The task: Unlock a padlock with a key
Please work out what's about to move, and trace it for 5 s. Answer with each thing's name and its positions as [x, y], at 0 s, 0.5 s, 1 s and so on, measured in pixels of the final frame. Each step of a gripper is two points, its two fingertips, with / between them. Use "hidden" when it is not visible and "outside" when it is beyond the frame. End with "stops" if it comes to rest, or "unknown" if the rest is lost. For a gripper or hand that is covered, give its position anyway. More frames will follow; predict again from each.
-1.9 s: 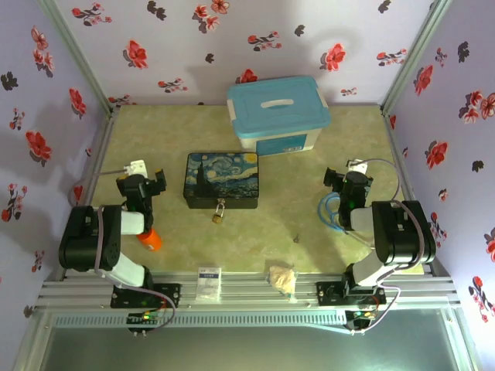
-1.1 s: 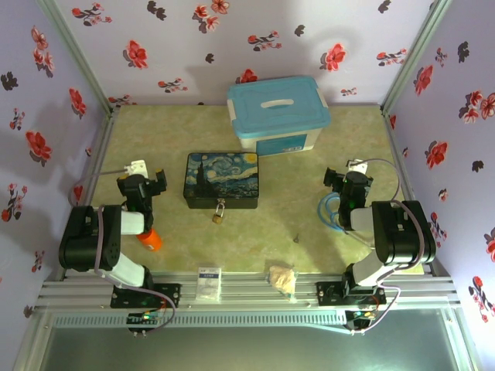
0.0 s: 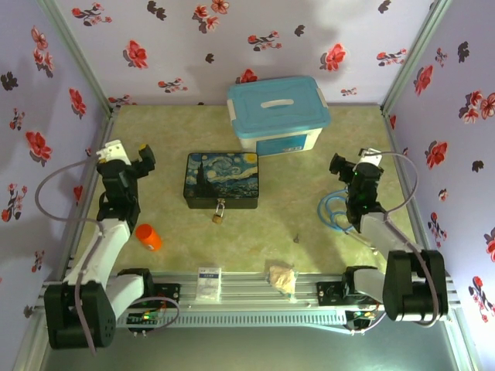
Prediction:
small metal key: [296, 239] [296, 239] hidden hidden hidden hidden hidden hidden hidden [283, 219] [280, 215]
robot's left gripper: [110, 156]/[139, 144] [187, 171]/[210, 169] [230, 191]/[253, 196] [241, 195]/[263, 201] [242, 195]/[265, 200] [245, 197]/[267, 203] [245, 199]/[268, 204] [246, 199]/[268, 204] [246, 199]/[269, 204] [261, 201]/[274, 203] [275, 203]/[281, 204]
robot's right gripper: [343, 154]/[370, 163] [300, 181]/[322, 185] [295, 227]/[307, 228] [292, 237]/[300, 237] [296, 236]/[296, 236] [294, 237]/[302, 237] [292, 238]/[300, 238] [293, 241]/[299, 240] [291, 236]/[291, 236] [287, 217]/[287, 217] [284, 210]/[284, 210]

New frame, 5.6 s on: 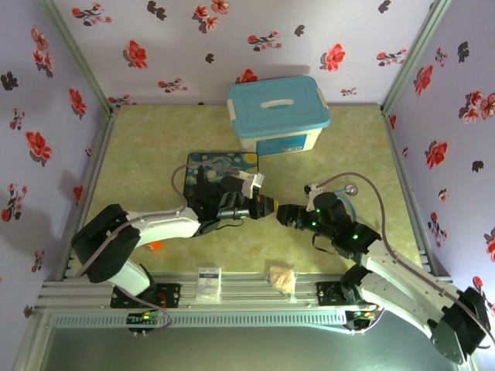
small metal key: [277, 211] [262, 198] [260, 196] [261, 197] [261, 197] [262, 197] [264, 197] [267, 195] stops
robot's left gripper: [278, 201]/[278, 201] [261, 187]/[261, 187] [262, 190]/[262, 190] [265, 193]/[265, 193] [265, 192]/[265, 192] [266, 193]/[266, 193] [265, 192]/[266, 194] [240, 176]/[251, 181] [212, 215]/[225, 217] [214, 209]/[223, 211] [216, 210]/[223, 211]
robot's right gripper: [279, 207]/[295, 207] [276, 188]/[281, 185] [264, 198]/[268, 191] [264, 198]/[266, 194] [263, 198]/[265, 195] [263, 199]/[264, 197] [264, 198]/[264, 198] [270, 192]/[270, 192] [271, 195]/[271, 195] stops

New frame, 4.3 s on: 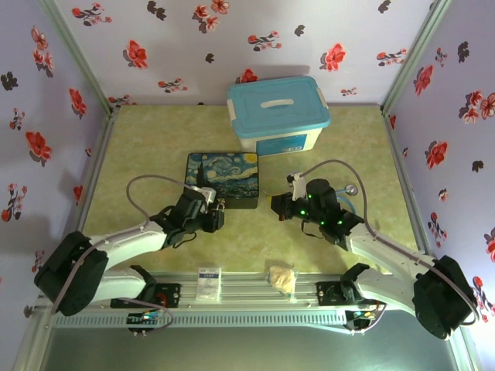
small metal key: [268, 195] [269, 197] [269, 205] [258, 225] [242, 229] [232, 229] [229, 227] [229, 224] [232, 226] [232, 222] [232, 220]
robot's left gripper: [212, 212]/[222, 213] [215, 209]/[223, 211] [219, 210]/[224, 211] [222, 211]/[224, 211] [222, 211]/[224, 210] [224, 209]/[225, 209] [224, 208]/[225, 208] [224, 207]/[226, 206] stops
robot's right gripper: [270, 196]/[270, 196] [271, 197]/[271, 197] [269, 201]/[269, 201] [258, 223]/[258, 223] [242, 231]/[242, 231] [231, 233]/[231, 233] [227, 229]/[227, 229] [230, 225]/[230, 225] [233, 229]/[233, 229] [234, 225]/[234, 225] [234, 224]/[234, 224]

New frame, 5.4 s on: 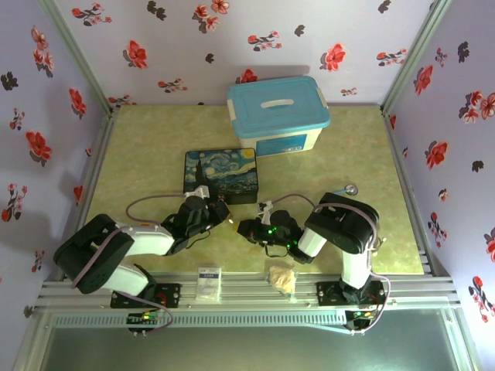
small metal key: [231, 221] [230, 221] [232, 220] [234, 217] [234, 214] [234, 213] [236, 210] [235, 210] [235, 211] [236, 213] [238, 216]
robot's right gripper: [234, 226]/[234, 226] [234, 225]/[234, 225] [235, 222]/[235, 222] [235, 220]/[235, 220] [236, 216]/[236, 216] [236, 215]/[236, 215] [239, 211]/[239, 211] [235, 210]/[235, 210] [236, 213]/[236, 213] [235, 213]/[235, 213] [238, 215]/[243, 216]

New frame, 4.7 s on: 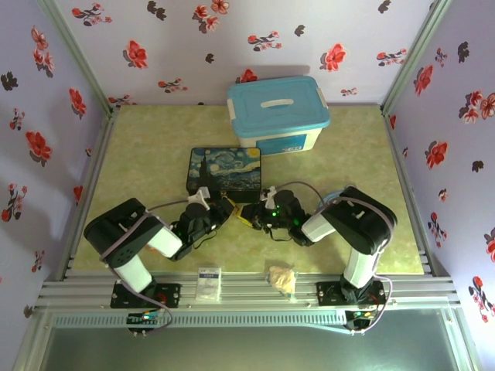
brass padlock: [230, 203] [232, 207] [231, 208] [230, 209] [229, 210] [228, 211] [227, 212] [226, 213] [225, 214] hidden hidden
small metal key: [237, 214] [239, 217] hidden hidden hidden hidden [233, 223] hidden hidden hidden hidden
robot's left gripper: [233, 202]/[234, 201] [236, 206]/[236, 205] [236, 206]/[237, 205] [236, 206]/[237, 205] [235, 207]/[235, 206] [234, 209]/[235, 208] [229, 210]/[230, 209] [226, 212]/[229, 211] [223, 216]/[228, 215] [221, 218]/[227, 219] [223, 219]/[231, 220]
robot's right gripper: [237, 212]/[238, 213] [241, 217]/[247, 218] [235, 221]/[242, 217] [239, 218]/[242, 216] [239, 219]/[239, 218] [239, 216]/[248, 212] [254, 206]/[266, 203] [258, 201]/[270, 198] stops

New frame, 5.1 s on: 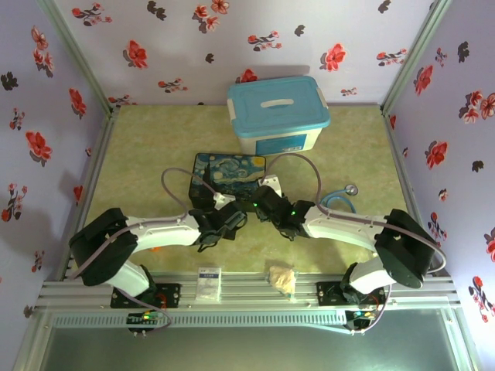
robot's left gripper: [223, 220]/[231, 221] [224, 219]/[229, 220] [224, 220]/[230, 222] [227, 222]/[230, 223] [223, 222]/[228, 224] [227, 226]/[230, 227] [227, 226]/[235, 229] [217, 211]/[239, 214] [192, 196]/[217, 192] stops
robot's right gripper: [261, 200]/[273, 197] [262, 201]/[274, 198] [263, 200]/[276, 197] [265, 200]/[277, 197] [266, 200]/[279, 198] [268, 200]/[281, 198] [271, 200]/[283, 199] [269, 203]/[296, 201] [234, 220]/[252, 214] [224, 226]/[235, 222] [224, 226]/[234, 223]

